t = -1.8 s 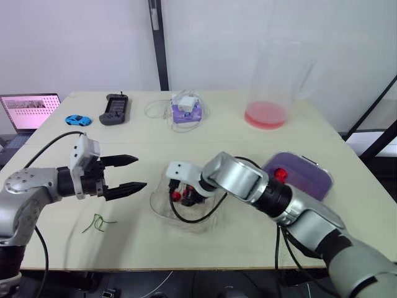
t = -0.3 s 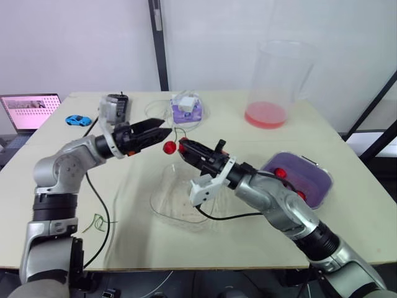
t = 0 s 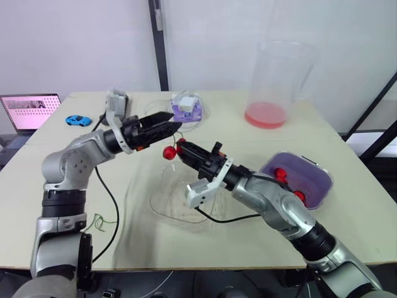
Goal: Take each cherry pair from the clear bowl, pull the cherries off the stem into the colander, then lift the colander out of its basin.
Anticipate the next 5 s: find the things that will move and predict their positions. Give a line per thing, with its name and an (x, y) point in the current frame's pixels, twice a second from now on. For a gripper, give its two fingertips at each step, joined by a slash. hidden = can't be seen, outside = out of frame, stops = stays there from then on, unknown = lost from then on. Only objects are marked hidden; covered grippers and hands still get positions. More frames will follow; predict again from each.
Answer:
red cherry: (182, 145) (185, 145) (187, 146) (187, 146) (187, 146) (187, 146) (186, 147) (183, 146) (179, 147) (185, 160) (189, 163)
red cherry: (169, 153) (172, 150) (174, 149) (174, 150) (174, 149) (174, 150) (174, 151) (171, 150) (166, 150) (170, 163) (174, 165)
green cherry stem: (177, 135) (181, 134) (182, 135) (182, 135) (182, 134) (183, 136) (183, 136) (180, 134) (175, 136) (181, 149) (184, 153)
left gripper: (174, 114)/(182, 124) (176, 114)/(186, 123) (181, 119)/(189, 124) (184, 122)/(186, 123) (185, 121)/(188, 122) (184, 124)/(189, 128) (185, 126)/(189, 129) (184, 125)/(186, 126) (179, 127)/(181, 128) (185, 140)/(188, 142) (189, 145)/(192, 147)
right gripper: (181, 141)/(177, 151) (184, 140)/(180, 151) (185, 140)/(181, 151) (185, 140)/(181, 151) (185, 141)/(181, 151) (185, 141)/(181, 151) (185, 141)/(181, 151) (190, 140)/(185, 156) (208, 138)/(199, 165) (201, 147)/(190, 168) (191, 154)/(178, 170)

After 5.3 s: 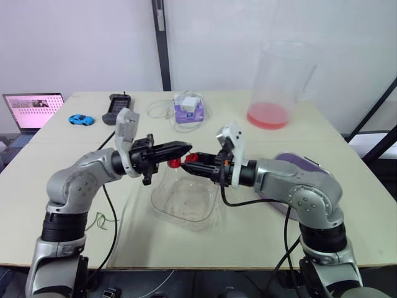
red cherry: (192, 160) (196, 171) (228, 178) (268, 184) (308, 189) hidden hidden hidden hidden hidden hidden
red cherry: (174, 162) (175, 165) (176, 165) (177, 163) (178, 162) (180, 161) (182, 160) (183, 159) (182, 159) (183, 158) (186, 166)
green cherry stem: (185, 151) (185, 155) (185, 154) (186, 152) (187, 151) (189, 149) stops
left gripper: (190, 145)/(192, 147) (190, 144)/(193, 146) (191, 142)/(193, 144) (191, 140)/(194, 142) (192, 138)/(194, 140) (194, 137)/(197, 139) stops
right gripper: (193, 154)/(180, 165) (198, 165)/(184, 176) (211, 161)/(198, 173) (226, 152)/(216, 165) (241, 143)/(233, 158) (220, 148)/(209, 161) (199, 152)/(186, 164) (186, 154)/(172, 165) (186, 151)/(171, 164) (186, 152)/(172, 162) (188, 161)/(176, 169)

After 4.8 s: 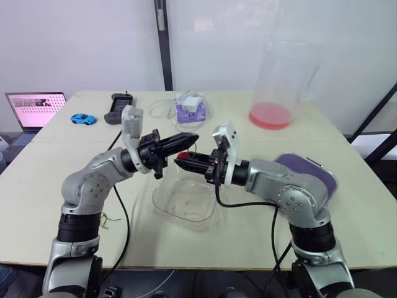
red cherry: hidden hidden (308, 184) (304, 182) (302, 180) (302, 181) (298, 179) (300, 180) stops
red cherry: (184, 158) (189, 179) (241, 155) (309, 180) (298, 194) (297, 199) stops
green cherry stem: (192, 147) (189, 151) (189, 151) (183, 150) (173, 150) (107, 181) (94, 213) (100, 208) stops
left gripper: (197, 135)/(199, 137) (197, 137)/(199, 138) (196, 136)/(198, 138) (190, 135)/(193, 137) (180, 136)/(183, 138) (117, 168)/(119, 169) (104, 199)/(105, 201) (90, 183)/(104, 194) (108, 156)/(119, 174) (161, 145)/(164, 170) (184, 145)/(185, 172)
right gripper: (186, 153)/(174, 160) (191, 174)/(180, 183) (242, 150)/(231, 159) (310, 166)/(301, 176) (295, 125)/(286, 146) (226, 133)/(233, 162) (223, 142)/(229, 169) (223, 142)/(227, 170) (244, 144)/(242, 169) (280, 153)/(268, 174) (292, 164)/(276, 187)

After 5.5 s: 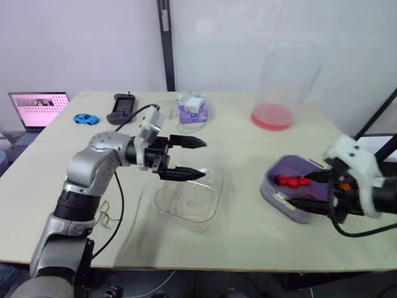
red cherry: (304, 181) hidden hidden hidden hidden hidden hidden hidden (321, 165) (324, 165) (323, 156)
purple colander: (300, 187) (300, 187) (300, 186) (301, 185) (303, 182) (309, 176) (313, 172) (316, 169) (318, 167) (319, 168) (306, 151)
left gripper: (207, 145)/(206, 174) (207, 148)/(208, 178) (206, 150)/(209, 181) (205, 150)/(208, 181) (205, 150)/(209, 181) (210, 151)/(213, 182) (212, 152)/(215, 183) (212, 153)/(215, 184) (212, 154)/(215, 184) (212, 154)/(214, 184) (195, 146)/(202, 173)
right gripper: (303, 176)/(285, 199) (293, 187)/(280, 204) (287, 194)/(278, 206) (289, 194)/(280, 204) (291, 193)/(284, 201) (297, 187)/(291, 193) (300, 183)/(295, 188) (301, 180)/(296, 185) (302, 177)/(297, 182) (303, 178)/(298, 183) (293, 163)/(288, 168)

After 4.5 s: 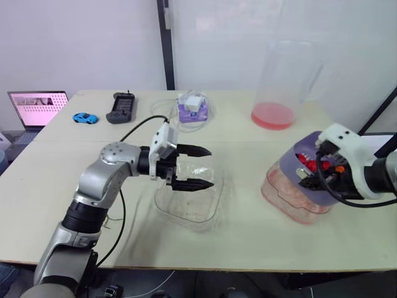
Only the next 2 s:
red cherry: (324, 165) (323, 156) hidden hidden (249, 149)
purple colander: (319, 168) (306, 151) (254, 126) (243, 149) (245, 151)
left gripper: (212, 154)/(214, 184) (195, 146)/(202, 173) (157, 150)/(173, 171) (138, 159)/(158, 178) (144, 159)/(161, 177)
right gripper: (303, 178)/(298, 183) (293, 163)/(288, 168) (251, 138)/(248, 145) (244, 158)/(242, 167) (268, 125)/(262, 143)

